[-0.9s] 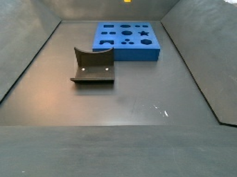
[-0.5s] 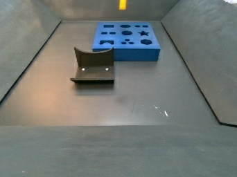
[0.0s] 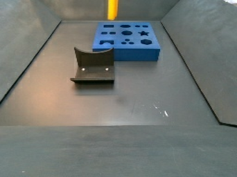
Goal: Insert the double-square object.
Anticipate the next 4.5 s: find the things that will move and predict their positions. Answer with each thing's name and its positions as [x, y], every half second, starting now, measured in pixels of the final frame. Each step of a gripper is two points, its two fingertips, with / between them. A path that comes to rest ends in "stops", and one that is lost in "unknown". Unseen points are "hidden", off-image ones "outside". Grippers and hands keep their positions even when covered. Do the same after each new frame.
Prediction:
yellow double-square peg: [113, 9] [110, 11] [111, 11] [113, 12] [115, 12] [111, 12] [106, 14] [106, 14] [107, 15] [108, 17]
robot gripper: outside outside outside outside outside outside outside outside [106, 1]/[106, 0] [108, 6]/[108, 4]

